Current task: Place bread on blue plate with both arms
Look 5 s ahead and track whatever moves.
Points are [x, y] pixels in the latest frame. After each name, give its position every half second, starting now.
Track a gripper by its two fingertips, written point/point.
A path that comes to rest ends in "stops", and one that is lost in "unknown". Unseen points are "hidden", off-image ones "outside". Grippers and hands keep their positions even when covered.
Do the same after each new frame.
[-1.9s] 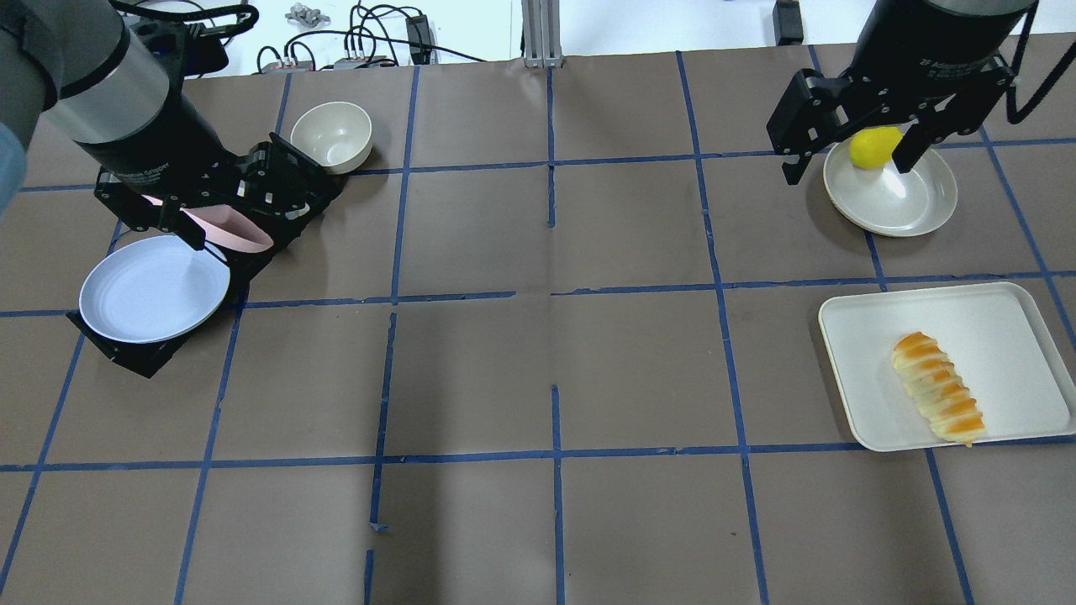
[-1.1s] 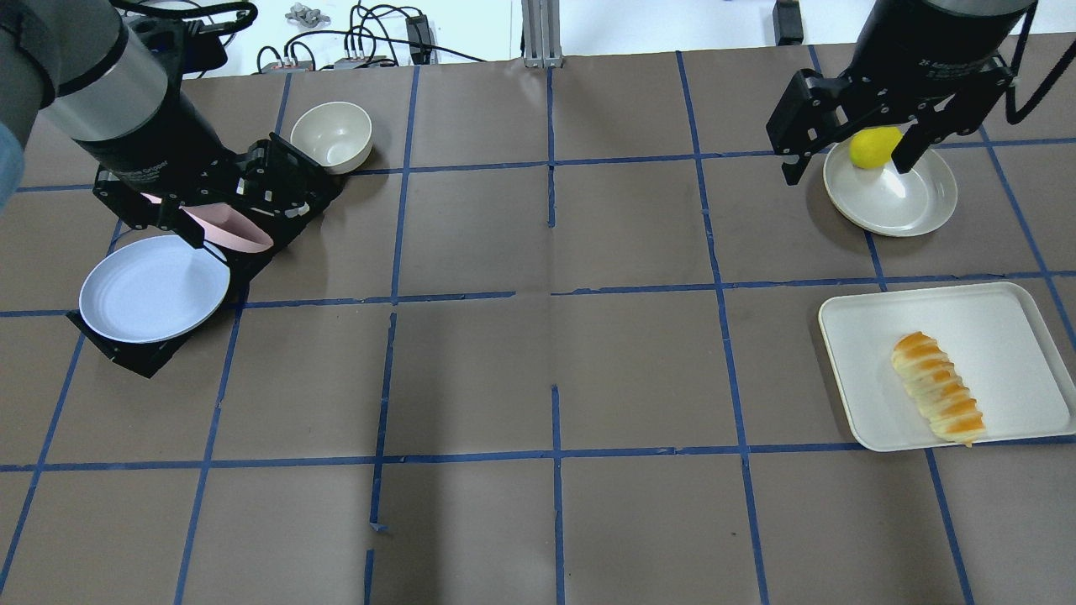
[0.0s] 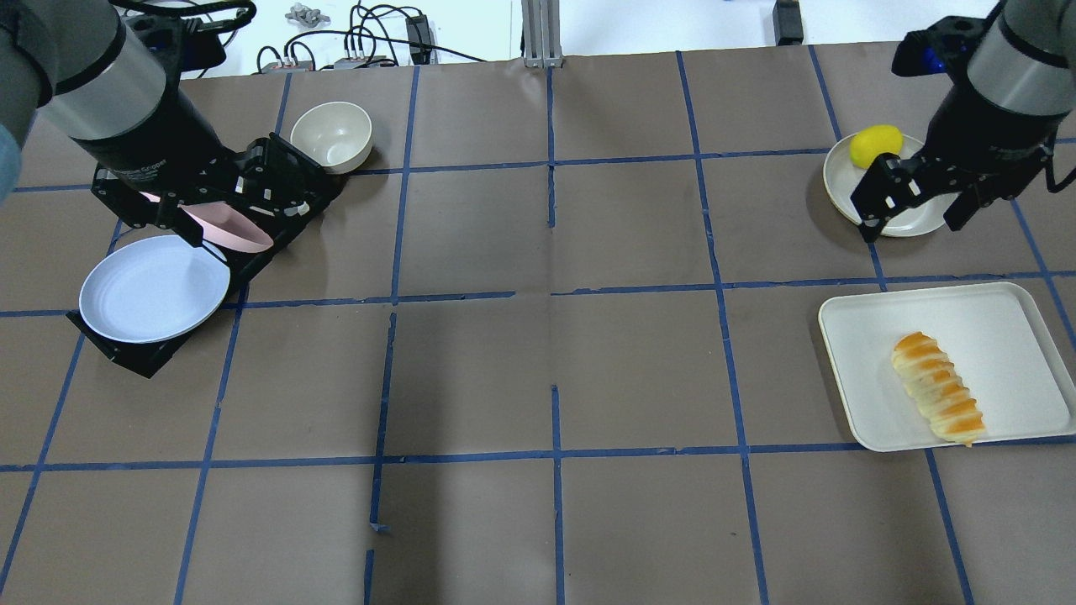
bread roll: [938, 387] [938, 387] [938, 387] [938, 387] [938, 387] [938, 388] [938, 389] [945, 389] [966, 380] [992, 356] [1005, 320]
robot's left gripper: [206, 238]/[294, 226] [206, 239]/[295, 227] [206, 240]/[295, 227] [199, 238]/[289, 227] [195, 237]/[285, 225] [187, 238]/[276, 227] [171, 238]/[261, 227] [172, 239]/[261, 228] [173, 242]/[261, 231] [166, 242]/[255, 230] [91, 245]/[178, 231]
robot's right gripper: [863, 231]/[947, 219] [904, 284]/[965, 272] [900, 339]/[950, 322] [909, 361]/[954, 343] [913, 370]/[958, 356] [906, 383]/[953, 372] [909, 385]/[952, 376] [922, 388]/[934, 385] [948, 376]/[959, 374] [978, 348]/[987, 346] [985, 304]/[994, 302]

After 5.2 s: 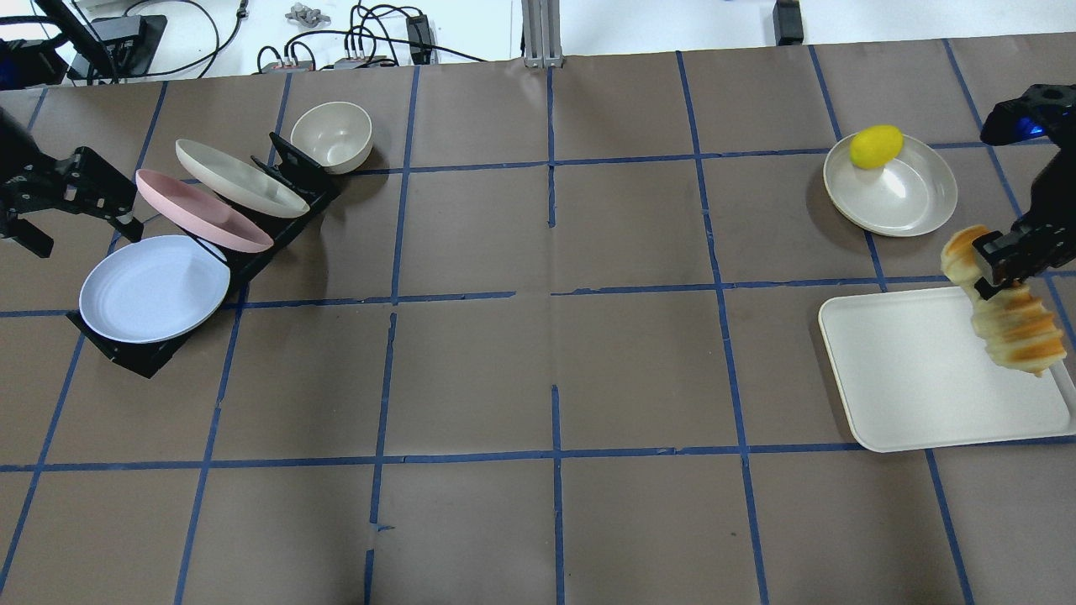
bread roll: [1004, 302] [979, 283] [931, 270] [870, 261] [841, 259] [843, 259] [845, 259] [843, 261] [837, 265] [829, 270] [813, 275]
blue plate: [155, 289] [155, 289] [155, 289] [155, 289] [155, 289] [155, 289] [155, 289] [152, 287] [146, 283] [138, 278] [125, 274]
robot's left gripper: [54, 249]/[138, 235] outside/[69, 248] outside/[34, 245] outside/[37, 252] outside/[43, 251] [39, 262]/[76, 255] [78, 270]/[109, 262] [102, 280]/[123, 273] [108, 276]/[112, 275] [87, 265]/[89, 264] [38, 266]/[41, 265]
robot's right gripper: [984, 294]/[994, 292] [962, 270]/[972, 268] [901, 252]/[911, 250] [847, 247]/[857, 245] [822, 245]/[832, 243] [824, 246]/[834, 245] [826, 246]/[836, 244] [826, 248]/[837, 246] [826, 247]/[837, 245] [803, 253]/[814, 252] [776, 257]/[787, 256]

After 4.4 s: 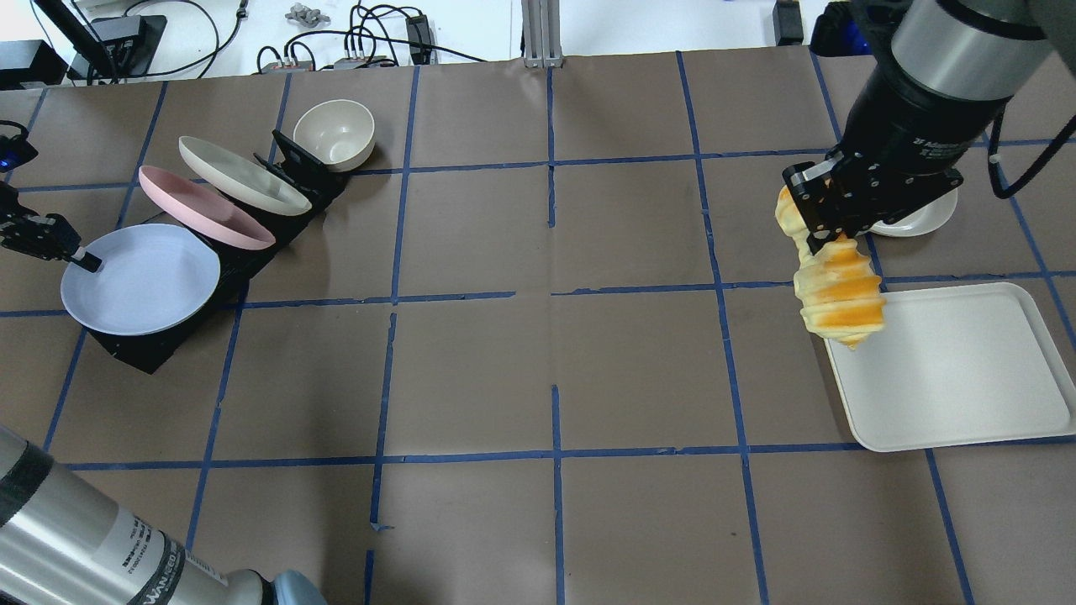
bread roll: [832, 269] [817, 274] [801, 278] [794, 281] [791, 281] [789, 281] [781, 277] [760, 268] [662, 260] [603, 270] [551, 280]
blue plate: [141, 279] [128, 275] [115, 271] [178, 263] [344, 253] [480, 250] [528, 263] [542, 276] [536, 284] stops
robot's left gripper: [94, 266]/[96, 265] [50, 266]/[52, 265] [21, 259]/[23, 259] [113, 242]/[116, 242] [286, 225]/[289, 224] [428, 223]/[431, 223] [482, 238]/[485, 238] [478, 245]/[491, 246] [380, 216]/[430, 213] [237, 203]/[307, 200] [207, 171]/[288, 178]
robot's right gripper: [815, 250]/[826, 249] [777, 257]/[788, 256] [776, 257]/[787, 256] [776, 258]/[787, 256] [772, 258]/[783, 257] [773, 258]/[784, 256] [765, 254]/[776, 253] [748, 243]/[758, 242] [632, 224]/[642, 224] [571, 235]/[578, 235] [546, 260]/[553, 259]

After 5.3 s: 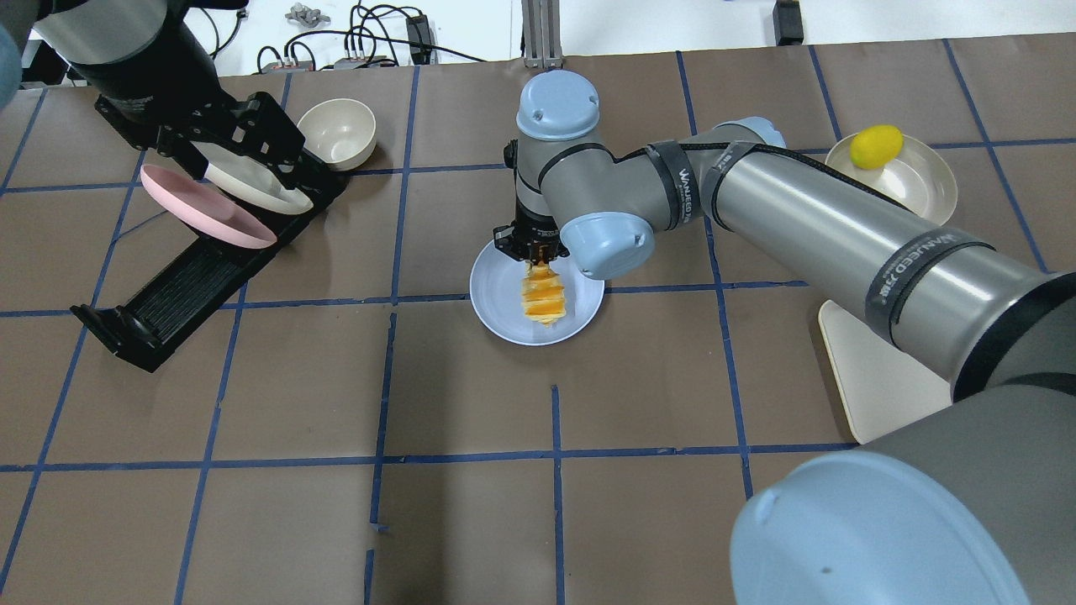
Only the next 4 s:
robot's right gripper: [537, 265]/[544, 264] [523, 261]/[551, 259] [510, 243]/[570, 239] [604, 156]/[679, 150] [693, 156]/[784, 160] [716, 180]/[808, 178] [752, 227]/[846, 213] [784, 260]/[880, 256] [785, 262]/[884, 259]

